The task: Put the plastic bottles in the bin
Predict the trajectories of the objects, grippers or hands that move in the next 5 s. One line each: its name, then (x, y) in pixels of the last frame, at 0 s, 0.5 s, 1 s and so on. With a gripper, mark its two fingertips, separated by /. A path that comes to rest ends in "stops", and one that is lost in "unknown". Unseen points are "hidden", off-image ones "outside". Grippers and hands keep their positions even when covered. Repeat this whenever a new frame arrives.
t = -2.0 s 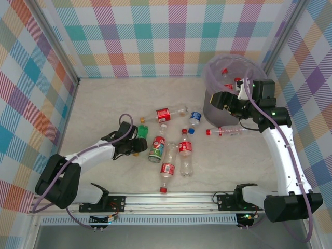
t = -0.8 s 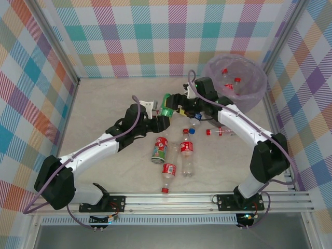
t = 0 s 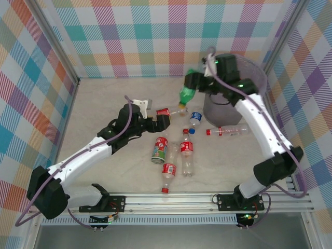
green plastic bottle: (188, 88) (242, 62) (238, 75) (231, 81) hidden hidden hidden hidden hidden hidden hidden
white-capped bottle with red and green label: (160, 146) (160, 146) (160, 146) (160, 145) (159, 144) (161, 138) (165, 129) (168, 120) (172, 117) (177, 118) (193, 105)
robot's left gripper: (153, 118)/(168, 118) (144, 134)/(161, 133) (144, 146)/(161, 145) (145, 151)/(159, 150) (147, 151)/(161, 151) (148, 155)/(162, 155) (153, 152)/(163, 152) (158, 139)/(168, 140) (170, 130)/(179, 132) (173, 131)/(181, 134) (170, 126)/(185, 128)
robot's right gripper: (185, 81)/(195, 83) (252, 47)/(264, 49) (233, 70)/(243, 73) (224, 79)/(235, 82) (226, 72)/(241, 76) (232, 70)/(249, 74) (223, 97)/(236, 103) (198, 111)/(210, 114) (175, 114)/(187, 120) (173, 110)/(182, 115) (176, 103)/(183, 106)

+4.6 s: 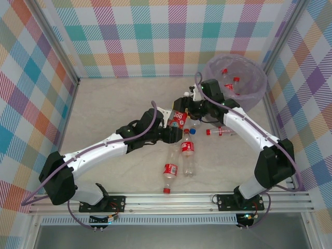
white-capped bottle with red and green label: (178, 118) (196, 102) (215, 85) (250, 67) (246, 75) (242, 83) (238, 89) stops
clear cola bottle with red cap: (171, 167) (171, 167) (171, 167) (171, 167) (171, 167) (169, 165) (165, 164) (169, 163) (169, 162) (165, 162) (170, 147)
robot's left gripper: (172, 131)/(182, 133) (170, 125)/(186, 127) (170, 123)/(186, 126) (162, 138)/(179, 140) (157, 151)/(175, 153) (160, 155)/(175, 156) (160, 155)/(172, 156) (163, 148)/(175, 149) (161, 150)/(178, 150) (158, 165)/(173, 165) (161, 149)/(172, 151)
robot's right gripper: (173, 108)/(180, 112) (178, 102)/(185, 106) (203, 77)/(214, 78) (250, 48)/(264, 48) (243, 60)/(255, 59) (236, 77)/(247, 77) (234, 84)/(247, 85) (234, 75)/(256, 78) (227, 100)/(244, 107) (220, 111)/(233, 121) (202, 120)/(216, 128)

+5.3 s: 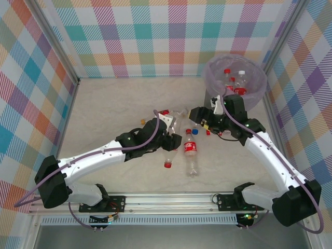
clear cola bottle with red cap: (173, 138) (179, 137) (184, 132) (206, 102) (237, 66) (240, 77) (237, 81) stops
second clear cola bottle with red cap: (191, 154) (191, 154) (191, 154) (191, 154) (191, 154) (191, 154) (186, 152) (180, 151) (175, 148) (181, 144) (186, 140)
robot's left gripper: (169, 134)/(179, 137) (176, 132)/(186, 137) (178, 131)/(189, 136) (168, 124)/(184, 129) (176, 137)/(194, 140) (177, 147)/(194, 151) (176, 150)/(193, 153) (173, 150)/(184, 153) (166, 146)/(175, 149) (177, 136)/(185, 139) (185, 139)/(192, 141)
robot's right gripper: (189, 116)/(200, 124) (180, 112)/(189, 119) (181, 111)/(187, 115) (204, 75)/(213, 78) (247, 34)/(259, 38) (239, 53)/(251, 57) (228, 73)/(244, 78) (236, 76)/(257, 81) (218, 122)/(231, 130) (191, 126)/(199, 134) (187, 120)/(195, 127)

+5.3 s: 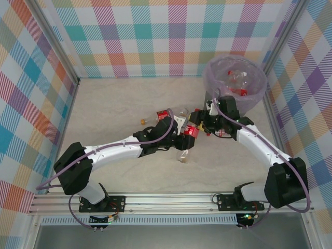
clear cola bottle with red cap: (237, 82) (237, 82) (236, 82) (232, 83) (229, 84) stops
second clear cola bottle with red cap: (189, 137) (203, 126) (238, 67) (236, 60) (238, 55) (249, 63) (240, 76) (237, 75) stops
robot's left gripper: (186, 139)/(194, 141) (172, 130)/(188, 136) (155, 135)/(173, 138) (152, 134)/(171, 136) (152, 135)/(170, 136) (151, 127)/(170, 128) (147, 113)/(164, 115) (154, 111)/(170, 116) (156, 118)/(170, 123) (155, 125)/(166, 129) (154, 118)/(164, 121)
robot's right gripper: (189, 119)/(195, 124) (202, 109)/(209, 112) (236, 52)/(249, 53) (245, 38)/(257, 41) (235, 39)/(245, 41) (247, 47)/(259, 47) (232, 67)/(247, 64) (235, 66)/(256, 66) (227, 93)/(244, 97) (222, 103)/(236, 111) (211, 104)/(224, 112)

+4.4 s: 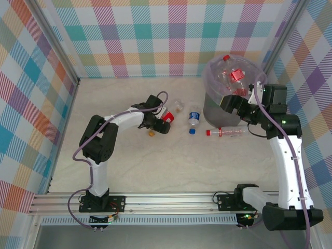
yellow-capped bottle with red label: (168, 117) (168, 113) (168, 109) (168, 104) (170, 99) (189, 83) (241, 48) (245, 64) (243, 73) (243, 77) (243, 78)
robot's left gripper: (154, 125)/(166, 130) (154, 119)/(164, 121) (156, 118)/(166, 120) (162, 120)/(171, 121) (166, 119)/(175, 119) (163, 118)/(177, 119) (161, 120)/(177, 120) (162, 124)/(179, 123) (174, 125)/(191, 126) (180, 127)/(197, 129) (181, 128)/(195, 129)
robot's right gripper: (223, 102)/(237, 110) (217, 105)/(230, 113) (181, 95)/(193, 101) (168, 90)/(180, 96) (169, 87)/(177, 90) (175, 68)/(183, 69) (243, 30)/(257, 31) (246, 51)/(258, 51) (238, 62)/(249, 62) (232, 65)/(251, 69) (238, 63)/(258, 67)

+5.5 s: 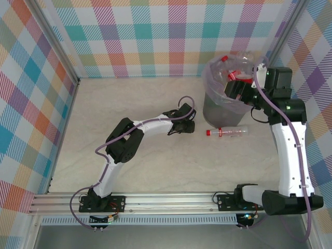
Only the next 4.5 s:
yellow-capped bottle with red label: (244, 77) (244, 77) (244, 77) (244, 77) (244, 77) (244, 77) (244, 77) (242, 77) (237, 83) (231, 91)
small bottle with blue label: (190, 117) (187, 116) (178, 105) (183, 103) (187, 102) (207, 82) (262, 71) (264, 70) (255, 76) (250, 83)
robot's left gripper: (184, 127)/(191, 128) (183, 127)/(188, 128) (177, 122)/(181, 122) (181, 119)/(186, 120) (187, 118)/(191, 119) (183, 112)/(195, 115) (175, 123)/(189, 124) (175, 124)/(189, 125) (174, 125)/(188, 126) (173, 127)/(188, 128)
robot's right gripper: (229, 87)/(245, 92) (224, 89)/(239, 93) (195, 87)/(210, 90) (181, 90)/(194, 96) (184, 94)/(193, 98) (194, 80)/(203, 82) (277, 50)/(292, 53) (264, 54)/(275, 55) (249, 72)/(261, 73) (246, 70)/(267, 74)

